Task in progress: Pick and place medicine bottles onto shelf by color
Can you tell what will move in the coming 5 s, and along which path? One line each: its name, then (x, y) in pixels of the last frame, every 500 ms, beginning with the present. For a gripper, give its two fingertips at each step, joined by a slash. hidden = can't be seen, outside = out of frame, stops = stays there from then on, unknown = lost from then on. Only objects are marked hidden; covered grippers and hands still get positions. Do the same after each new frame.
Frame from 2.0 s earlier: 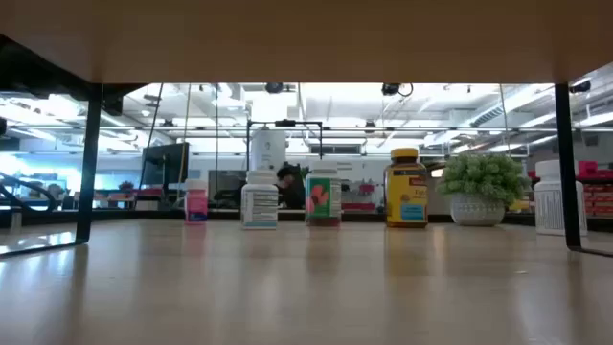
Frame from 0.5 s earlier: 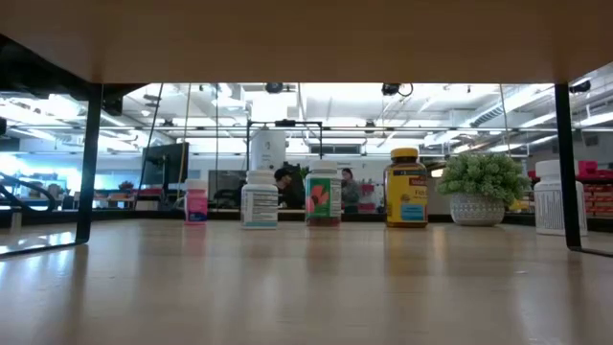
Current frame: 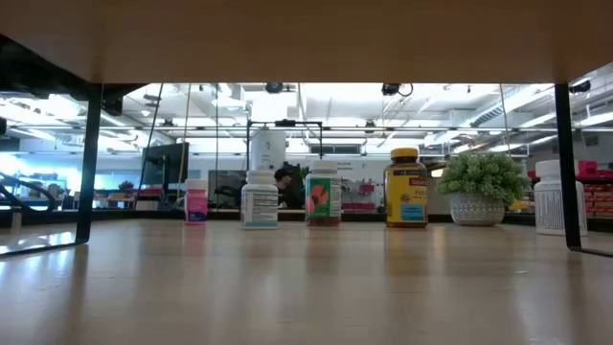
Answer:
black robot gripper: outside outside outside outside outside outside outside outside outside (483, 134)/(511, 127) (515, 150)/(554, 142)

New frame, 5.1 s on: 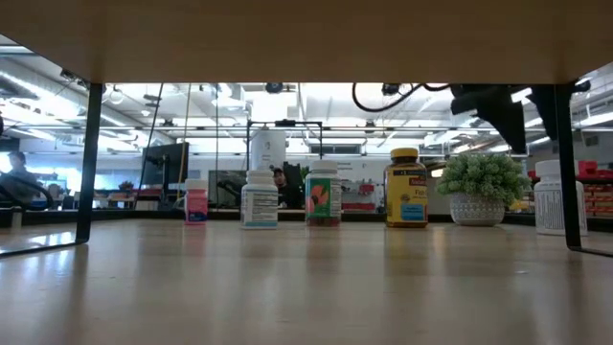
large white medicine bottle: (560, 198) (560, 198) (554, 198) (542, 193) (521, 175) hidden hidden hidden hidden hidden hidden
black robot gripper: (522, 153)/(562, 145) (530, 166)/(573, 150) (531, 174)/(570, 162) (525, 175)/(559, 164) (506, 156)/(536, 141) outside outside outside outside outside outside

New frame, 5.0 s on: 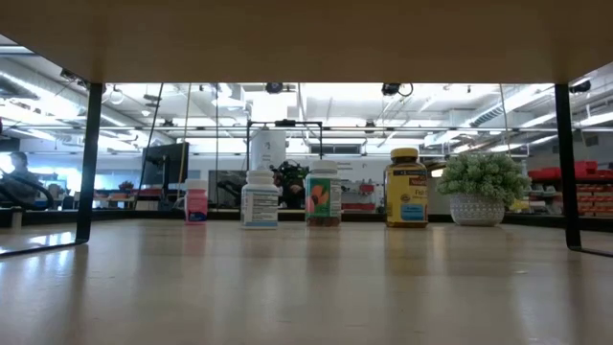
black robot gripper: outside outside outside outside outside outside (373, 95)/(392, 104) (382, 118)/(404, 125) (374, 94)/(397, 107) outside outside

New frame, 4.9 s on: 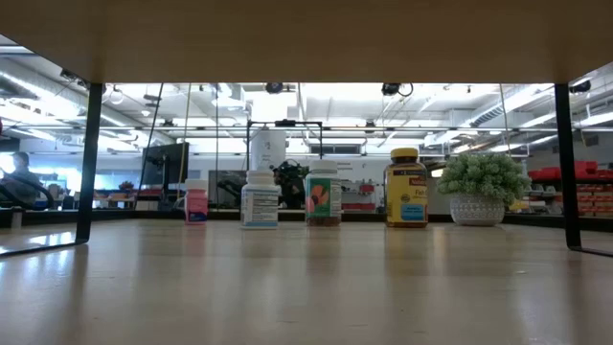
black robot gripper: outside outside outside outside outside outside outside outside (392, 94)/(413, 100) (388, 126)/(418, 129) (389, 150)/(423, 152)

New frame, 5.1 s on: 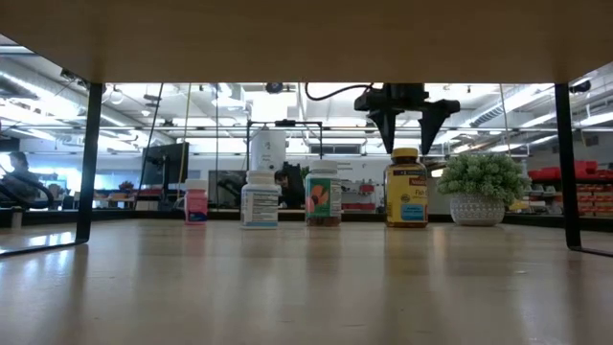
yellow fish oil bottle: (406, 189) (406, 189) (413, 188) (395, 134) hidden hidden hidden hidden hidden hidden hidden
black robot gripper: (390, 153)/(424, 155) (385, 158)/(420, 161) (397, 158)/(423, 157) (386, 98)/(411, 100) outside outside outside outside outside outside outside

